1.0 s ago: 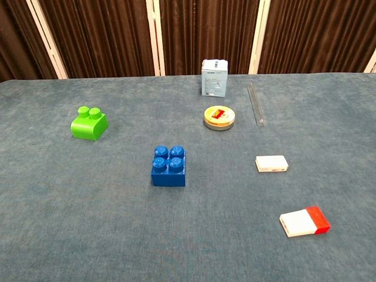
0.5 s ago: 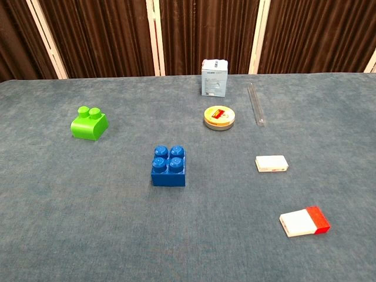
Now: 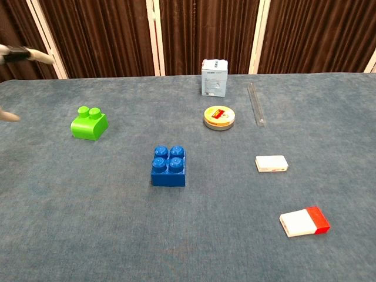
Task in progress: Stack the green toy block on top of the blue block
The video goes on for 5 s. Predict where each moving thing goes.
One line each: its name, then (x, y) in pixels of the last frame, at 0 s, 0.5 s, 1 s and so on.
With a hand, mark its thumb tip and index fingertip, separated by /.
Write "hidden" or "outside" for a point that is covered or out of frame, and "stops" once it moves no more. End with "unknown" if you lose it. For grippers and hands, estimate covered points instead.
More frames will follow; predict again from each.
green toy block: (90, 124) (90, 124) (90, 124) (99, 121) (128, 118) (152, 132) (164, 142) (164, 146) (168, 153) stops
five-fingered robot hand: (19, 119)/(53, 61) (60, 129)/(92, 84) (78, 137)/(104, 100) (93, 134)/(106, 105) (121, 133)/(136, 99) (146, 148)/(160, 111) (159, 158)/(172, 121) (159, 162)/(173, 125) (162, 169)/(177, 132) (163, 171)/(177, 134) (157, 170)/(189, 119)

